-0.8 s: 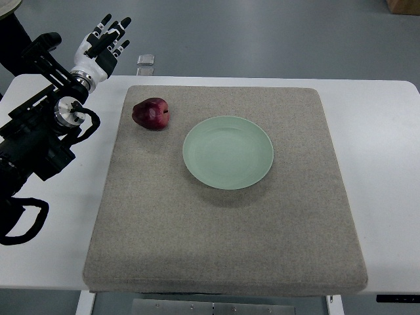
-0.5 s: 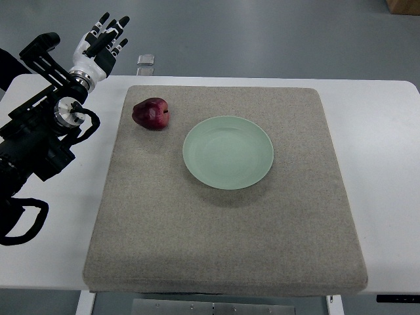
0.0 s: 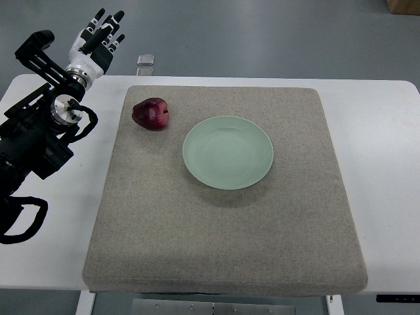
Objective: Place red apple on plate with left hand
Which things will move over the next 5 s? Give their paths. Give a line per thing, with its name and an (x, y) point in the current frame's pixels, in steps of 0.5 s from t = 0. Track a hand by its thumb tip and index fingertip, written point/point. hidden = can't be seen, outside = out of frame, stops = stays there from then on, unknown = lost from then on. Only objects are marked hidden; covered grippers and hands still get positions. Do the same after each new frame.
red apple: (151, 114) (151, 114) (151, 114) (151, 114) (151, 114) (151, 114) (151, 114) (151, 114) (154, 110) (178, 111) (216, 131)
black and white robot hand: (122, 12)/(103, 10) (137, 27)/(116, 15) (149, 58)/(146, 32) (160, 89)/(175, 48) (160, 115)/(188, 73) (149, 125)/(181, 88) (146, 129)/(174, 92) (146, 133)/(171, 100) (150, 129)/(171, 101) (173, 130)/(196, 101) (207, 151)/(237, 122)

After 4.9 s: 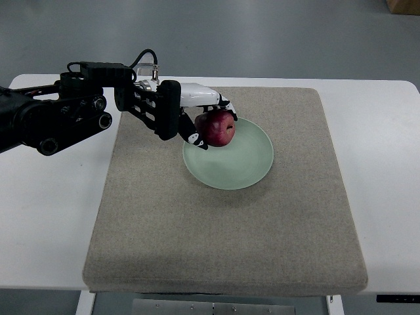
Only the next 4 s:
red apple: (215, 128) (220, 139) (223, 147) (224, 144) stops
black and white robot hand: (206, 148)/(236, 119) (211, 159)/(241, 131) (214, 166)/(243, 139) (213, 162)/(245, 132) (208, 157)/(243, 121) (188, 127)/(210, 85) (162, 84)/(161, 37) (150, 50)/(130, 24) (144, 31)/(125, 27)

